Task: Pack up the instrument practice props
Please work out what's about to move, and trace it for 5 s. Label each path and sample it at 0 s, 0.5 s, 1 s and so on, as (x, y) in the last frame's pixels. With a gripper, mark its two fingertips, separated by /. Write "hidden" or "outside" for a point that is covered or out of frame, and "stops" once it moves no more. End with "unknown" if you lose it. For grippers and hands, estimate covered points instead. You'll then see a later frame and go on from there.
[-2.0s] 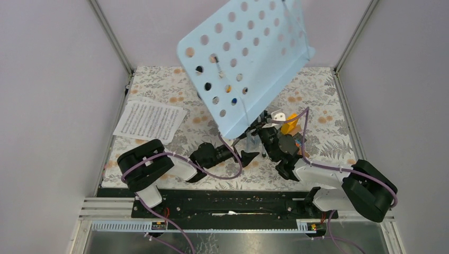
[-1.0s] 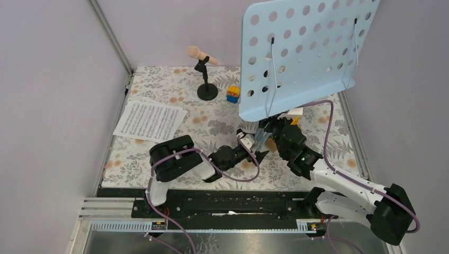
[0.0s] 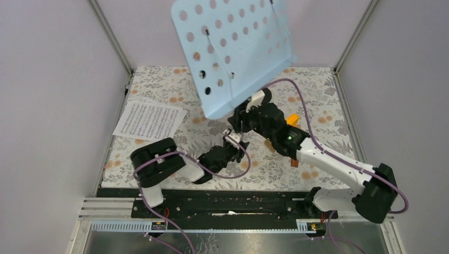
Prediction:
light blue music stand: (234, 58) (157, 62) (106, 79) (133, 97) (167, 107) (174, 107) (180, 110) (184, 113) stops
peach microphone: (201, 55) (201, 55) (201, 55) (201, 55) (202, 55) (208, 51) (211, 51) stops
black microphone stand: (206, 82) (206, 82) (206, 82) (206, 82) (207, 82) (213, 79) stops
robot's left gripper: (243, 136)/(250, 142) (218, 144)/(226, 146) (202, 141)/(210, 139) (200, 153)/(210, 151) (206, 161)/(215, 159) (203, 163)/(212, 161) (200, 163)/(216, 161) (199, 160)/(216, 158) (200, 146)/(219, 148) (192, 137)/(210, 137) (183, 135)/(202, 138)
robot's right gripper: (228, 119)/(238, 114) (190, 124)/(198, 117) (161, 127)/(167, 119) (166, 136)/(172, 129) (182, 136)/(191, 129) (185, 133)/(193, 127) (194, 132)/(202, 126) (198, 121)/(213, 112) (227, 127)/(245, 118) (263, 101)/(280, 101) (257, 91)/(271, 89)

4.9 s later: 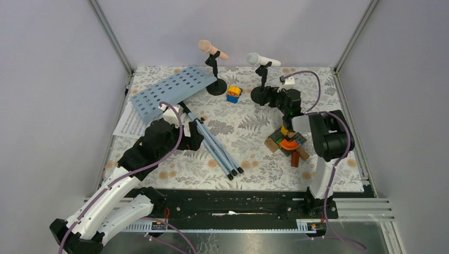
white microphone: (262, 60) (262, 57) (264, 59) (253, 89) (245, 121) (249, 132) (256, 135) stops
black microphone stand: (261, 86) (260, 84) (263, 86) (253, 110) (249, 139) (251, 151) (255, 154) stops
robot's left gripper: (184, 133)/(203, 136) (183, 136)/(203, 140) (183, 137)/(202, 140) (181, 136)/(201, 139) (178, 134)/(198, 137) (177, 122)/(197, 118) (169, 96)/(184, 83) (172, 95)/(185, 80) (172, 96)/(184, 82) (166, 95)/(175, 81) (160, 94)/(169, 81)
robot's right gripper: (258, 94)/(273, 93) (255, 74)/(266, 71) (258, 78)/(262, 76) (252, 85)/(257, 82) (243, 131)/(247, 127) (244, 142)/(248, 138) (250, 144)/(257, 138) (255, 147)/(270, 138) (267, 138)/(285, 129) (251, 151)/(260, 128) (247, 147)/(250, 126)

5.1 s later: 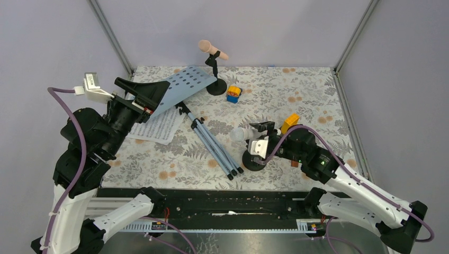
white microphone: (255, 133) (253, 130) (252, 130) (252, 130) (252, 130) (252, 131) (251, 132) (252, 133) (263, 120) (270, 97) (262, 120)
black microphone stand: (255, 153) (254, 152) (254, 152) (254, 152) (254, 152) (253, 152) (252, 152) (252, 152) (251, 151) (247, 151) (246, 152)
robot's left gripper: (160, 94)/(169, 81) (174, 118)/(189, 113) (204, 136)/(216, 141) (233, 143)/(243, 160) (237, 140)/(248, 158) (236, 139)/(248, 157) (242, 133)/(254, 150) (253, 137)/(255, 141) (250, 135)/(253, 140) (244, 137)/(248, 142) (244, 139)/(247, 144)
robot's right gripper: (246, 145)/(249, 124) (245, 135)/(247, 123) (244, 134)/(246, 124) (244, 134)/(246, 125) (245, 138)/(250, 121) (244, 134)/(246, 125) (243, 135)/(245, 126) (244, 136)/(246, 127) (253, 118)/(259, 109) (264, 91)/(273, 89) (257, 112)/(264, 112)

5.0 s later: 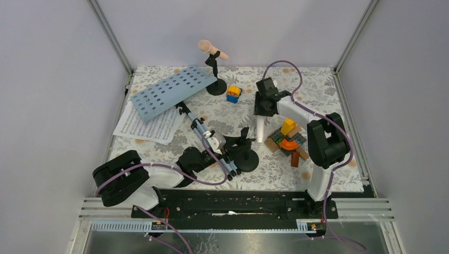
white microphone: (261, 122) (262, 134) stops
peach microphone: (213, 50) (213, 50) (213, 50) (213, 50) (213, 50) (213, 50) (213, 50) (213, 50) (213, 50) (224, 38) (236, 26)
black microphone stand: (246, 152) (244, 154) (241, 145) (227, 115) (218, 104) stops
black microphone stand: (215, 77) (215, 77) (215, 77) (215, 77) (215, 77) (215, 77) (215, 77) (215, 77) (215, 77) (226, 67) (237, 56)
robot's left gripper: (244, 139)/(247, 144) (244, 140)/(247, 145) (242, 132)/(246, 137) (225, 97)/(230, 100) (215, 84)/(223, 89) (205, 85)/(221, 95) (190, 90)/(210, 96) (172, 109)/(194, 110) (163, 110)/(185, 109) stops
robot's right gripper: (257, 114)/(264, 114) (257, 127)/(266, 128) (254, 120)/(270, 122) (262, 112)/(280, 113) (267, 121)/(286, 122) (263, 117)/(282, 117) (235, 93)/(249, 91) (219, 76)/(229, 72) (211, 71)/(221, 65) (210, 66)/(214, 64) (218, 61)/(222, 59)

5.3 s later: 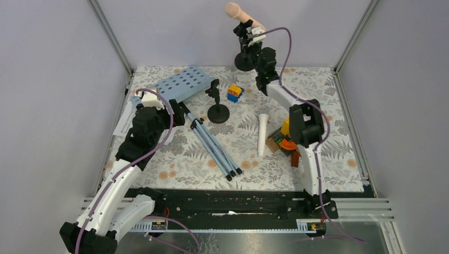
peach microphone: (244, 18) (243, 71) (239, 103) (236, 111) (239, 117) stops
black microphone stand: (245, 49) (247, 102) (242, 132) (240, 138) (239, 141) stops
robot's left gripper: (161, 112)/(182, 110) (162, 112)/(183, 110) (165, 113)/(185, 111) (166, 113)/(186, 111) (166, 113)/(186, 111) (172, 112)/(190, 111) (204, 130)/(219, 136) (216, 136)/(230, 152) (225, 123)/(241, 139) (231, 122)/(245, 134) (232, 122)/(245, 133)
robot's right gripper: (239, 38)/(244, 36) (238, 87)/(243, 83) (235, 125)/(239, 121) (230, 128)/(234, 124) (234, 141)/(245, 130) (245, 143)/(257, 128) (257, 135)/(272, 121) (258, 137)/(274, 124) (258, 137)/(273, 124) (255, 134)/(270, 121) (239, 129)/(249, 113)

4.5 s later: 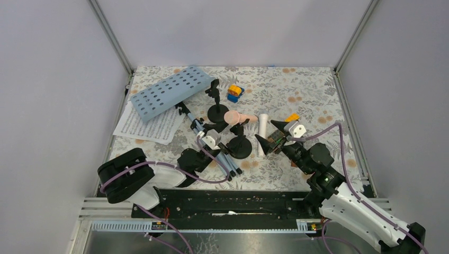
peach microphone: (241, 118) (241, 118) (241, 118) (240, 117) (240, 117) (260, 92) (261, 114) (253, 130) (249, 136) stops
black microphone stand: (239, 142) (239, 142) (239, 142) (239, 142) (239, 141) (235, 138) (225, 134) (221, 133) (221, 134) (221, 130) (220, 125)
robot's left gripper: (231, 122)/(245, 134) (232, 122)/(245, 133) (232, 122)/(245, 133) (232, 122)/(246, 133) (237, 126)/(242, 129) (235, 125)/(240, 128) (217, 119)/(223, 121) (215, 122)/(221, 124) (215, 122)/(221, 124) (216, 120)/(222, 122) (214, 110)/(222, 113)
robot's right gripper: (255, 134)/(270, 121) (239, 129)/(249, 113) (233, 122)/(239, 110) (233, 120)/(236, 112) (232, 120)/(236, 112) (249, 91)/(257, 83) (253, 102)/(261, 100) (249, 121)/(256, 121) (243, 125)/(254, 126) (238, 113)/(255, 114) (249, 113)/(267, 113)

